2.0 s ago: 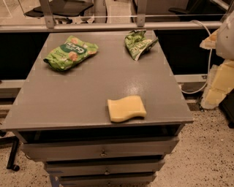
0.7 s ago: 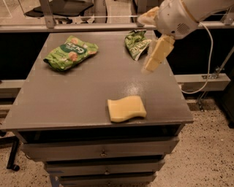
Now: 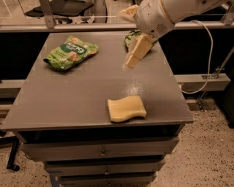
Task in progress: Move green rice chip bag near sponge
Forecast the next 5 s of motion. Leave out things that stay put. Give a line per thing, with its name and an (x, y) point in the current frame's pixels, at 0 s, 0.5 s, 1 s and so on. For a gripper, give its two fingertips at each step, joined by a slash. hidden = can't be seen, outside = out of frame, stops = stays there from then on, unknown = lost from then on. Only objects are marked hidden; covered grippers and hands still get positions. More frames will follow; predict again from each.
green rice chip bag: (70, 53) (70, 53) (70, 53) (70, 53) (70, 53) (70, 53) (70, 53) (70, 52) (70, 51) (70, 50) (73, 49)
robot gripper: (125, 69)/(119, 15) (108, 72)/(104, 21) (92, 75)/(89, 28) (79, 77)/(78, 33) (73, 77)/(74, 35) (68, 75)/(72, 36) (64, 71)/(71, 35) (62, 68)/(68, 39) (59, 65)/(64, 42) (59, 61)/(62, 44) (61, 55)/(63, 42)

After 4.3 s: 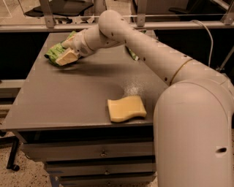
green rice chip bag: (69, 50) (72, 49) (74, 48) (81, 49) (94, 53) (108, 57) (123, 66) (138, 78) (147, 83) (150, 81) (152, 81)
robot gripper: (58, 62)/(62, 45) (60, 57)/(63, 43) (62, 51)/(64, 41) (69, 49)/(70, 41) (83, 52)/(84, 44) (98, 55)/(99, 47) (111, 64)/(112, 56) (124, 77)/(125, 69) (130, 85)/(131, 77) (131, 85)/(133, 78) (132, 84)/(135, 77)

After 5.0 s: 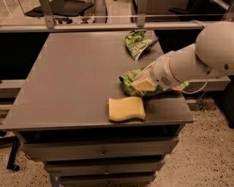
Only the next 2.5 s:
robot gripper: (132, 84)/(135, 77) (134, 89)/(145, 67) (136, 93)/(155, 58) (144, 98)/(169, 51) (166, 102)/(193, 49) (182, 105)/(212, 47)

